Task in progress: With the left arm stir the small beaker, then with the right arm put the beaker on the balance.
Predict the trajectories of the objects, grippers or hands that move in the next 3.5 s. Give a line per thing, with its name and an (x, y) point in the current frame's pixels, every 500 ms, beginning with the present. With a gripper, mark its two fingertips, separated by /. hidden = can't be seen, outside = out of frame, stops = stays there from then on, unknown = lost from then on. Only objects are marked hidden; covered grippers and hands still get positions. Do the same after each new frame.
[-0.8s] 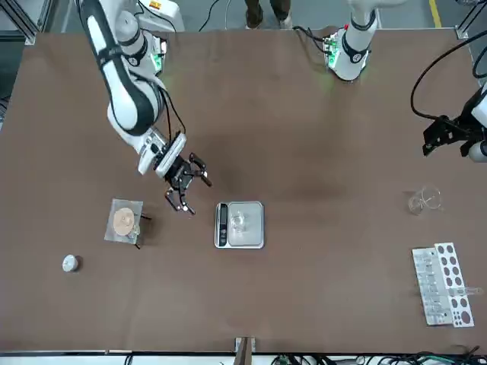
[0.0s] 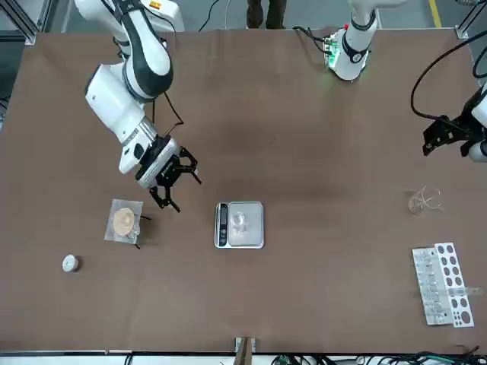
left gripper: (179, 211)/(200, 183) (161, 201)/(186, 182) (116, 165)/(143, 159) (84, 151)/(113, 148) (53, 136)/(83, 137) (29, 123)/(61, 126) (16, 112)/(50, 116) (27, 132)/(59, 136)

